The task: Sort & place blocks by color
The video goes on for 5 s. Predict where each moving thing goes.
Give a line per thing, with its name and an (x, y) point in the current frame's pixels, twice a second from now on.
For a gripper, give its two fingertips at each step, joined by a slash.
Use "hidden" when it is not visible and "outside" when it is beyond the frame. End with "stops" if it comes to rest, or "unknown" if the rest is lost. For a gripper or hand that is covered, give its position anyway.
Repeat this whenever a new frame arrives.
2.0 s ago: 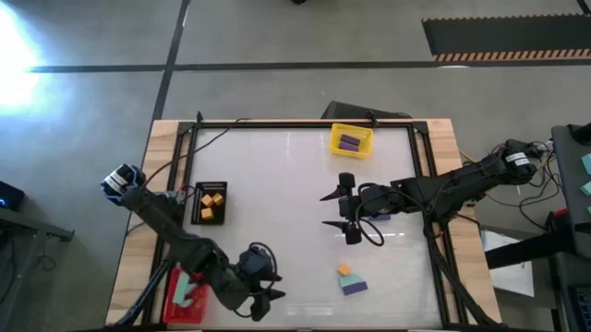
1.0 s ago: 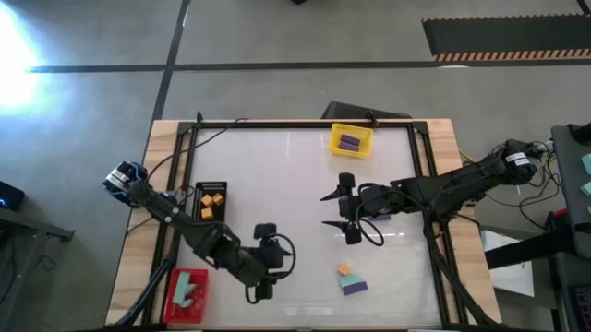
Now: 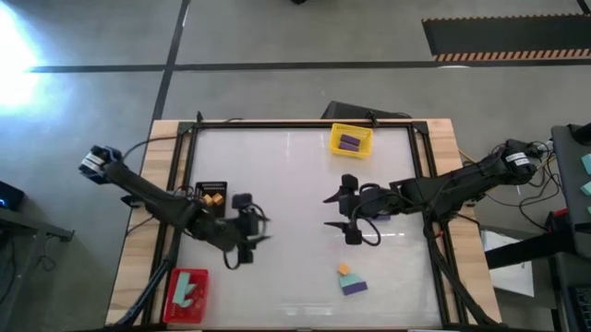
robot's left gripper: (271, 222)/(272, 236) (255, 198)/(259, 211) stops
robot's right gripper: (324, 223)/(324, 204) (351, 221)/(354, 207) (380, 228)/(381, 215) (377, 228)/(377, 216) (371, 224)/(372, 212) (371, 222)/(371, 216) (364, 220)/(364, 215) (346, 196)/(346, 191) (340, 153)/(341, 148) (340, 142)/(341, 138) (342, 137)/(344, 133)

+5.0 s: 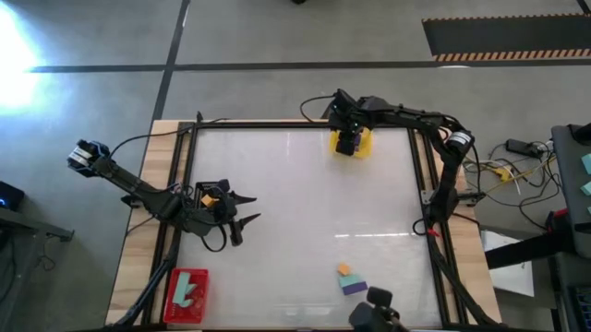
robot's right gripper: (342, 137)/(344, 133) (342, 137)/(345, 129) (333, 155)/(335, 147) (319, 205)/(319, 197) (316, 217)/(316, 210) (318, 224)/(318, 217) (319, 227)/(318, 221) (323, 229)/(323, 225) (341, 230)/(340, 226) (354, 246)/(353, 242) (351, 253)/(350, 249)

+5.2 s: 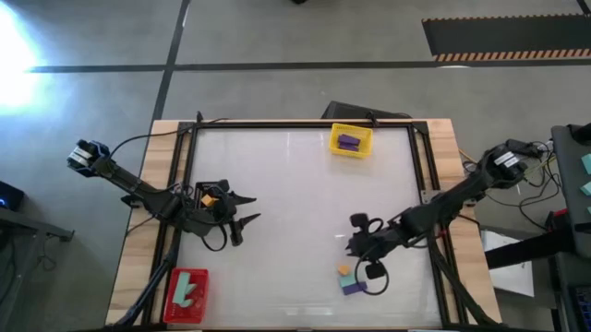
orange cube: (344, 269) (344, 269) (344, 269) (344, 269) (344, 269) (344, 269) hidden hidden (331, 254) (314, 243) (303, 234)
robot's left gripper: (257, 200)/(260, 213) (256, 199)/(260, 212) (256, 199)/(260, 211) (256, 198)/(260, 211) (256, 198)/(260, 210) (256, 198)/(260, 210) (256, 198)/(260, 210) (256, 198)/(260, 210) (255, 197)/(260, 209) (270, 203)/(275, 216) (285, 211)/(289, 225)
robot's right gripper: (348, 256)/(346, 252) (341, 264)/(337, 252) (351, 263)/(345, 249) (353, 264)/(347, 252) (356, 271)/(350, 258) (347, 277)/(340, 264) (347, 276)/(340, 264) (343, 275)/(337, 264) (338, 268)/(334, 262) (308, 249)/(307, 242) (305, 237)/(304, 228)

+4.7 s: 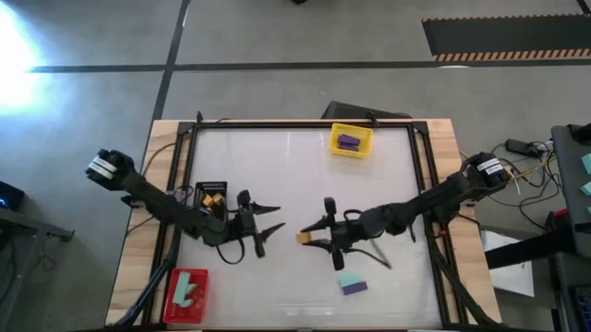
orange cube: (304, 237) (303, 231) (303, 231) (306, 230) (314, 226) (316, 224) (316, 225) (315, 225) (311, 220) (289, 202) hidden
robot's left gripper: (280, 208)/(284, 222) (285, 211)/(289, 224) (285, 211)/(289, 224) (285, 211)/(289, 224) (293, 211)/(297, 225) (307, 218)/(312, 233) (312, 216)/(316, 231) (315, 219)/(317, 229) (314, 218)/(316, 227) (290, 199)/(294, 206) (211, 203)/(219, 204)
robot's right gripper: (303, 242)/(302, 234) (304, 235)/(303, 226) (304, 235)/(303, 226) (306, 234)/(306, 225) (318, 228)/(318, 219) (318, 229)/(317, 219) (317, 228)/(317, 219) (317, 229)/(317, 219) (318, 232)/(317, 215) (322, 210)/(324, 193) (326, 206)/(328, 190)

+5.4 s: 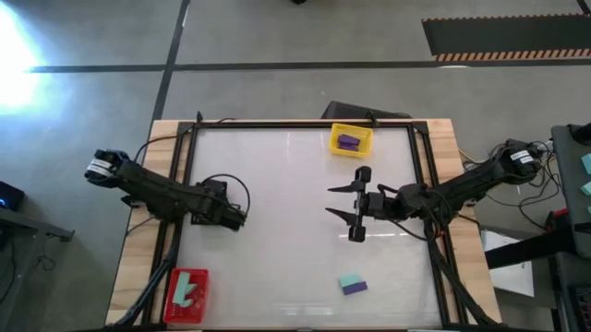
mint green rectangular block: (350, 279) (350, 279) (350, 279) (350, 279) (350, 279) (350, 279) (350, 279) (349, 277) (347, 272) (345, 268) (344, 266)
robot's left gripper: (208, 206)/(215, 207) (206, 207)/(213, 208) (201, 206)/(213, 208) (214, 201)/(226, 205) (254, 201)/(263, 209) (271, 198)/(279, 209) (278, 203)/(285, 215) stops
robot's right gripper: (326, 207)/(328, 190) (326, 207)/(328, 191) (326, 207)/(328, 191) (325, 208)/(327, 192) (328, 230)/(328, 215) (341, 252)/(339, 237) (349, 275)/(346, 261) (348, 280)/(347, 276) (344, 268)/(344, 268) (344, 269)/(344, 267) (344, 271)/(340, 258)

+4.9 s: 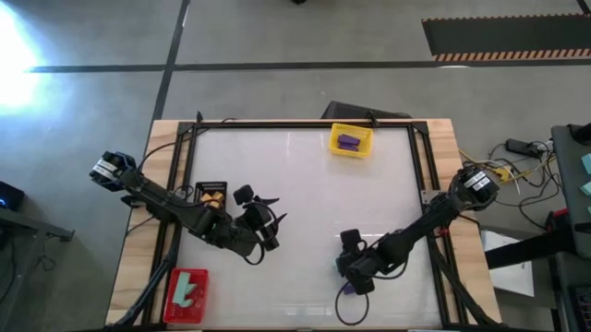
mint green rectangular block: (344, 266) (344, 266) hidden (312, 257) (312, 256) (311, 253) (310, 250) (308, 246) (306, 241) (304, 237) hidden
robot's left gripper: (279, 200)/(286, 212) (280, 200)/(286, 212) (282, 202)/(288, 214) (291, 214)/(296, 229) (297, 240)/(298, 257) (306, 242)/(308, 259) (313, 240)/(315, 256) (313, 244)/(315, 253) (313, 241)/(314, 251) (305, 229)/(307, 238) (236, 239)/(242, 244)
robot's right gripper: (343, 271)/(340, 259) (343, 271)/(339, 258) (337, 269)/(335, 263) (315, 263)/(314, 256) (311, 255)/(310, 247) (310, 253)/(310, 245) (310, 253)/(310, 245) (310, 253)/(310, 245) (313, 257)/(312, 236) (331, 230)/(332, 210) (337, 218)/(340, 199)

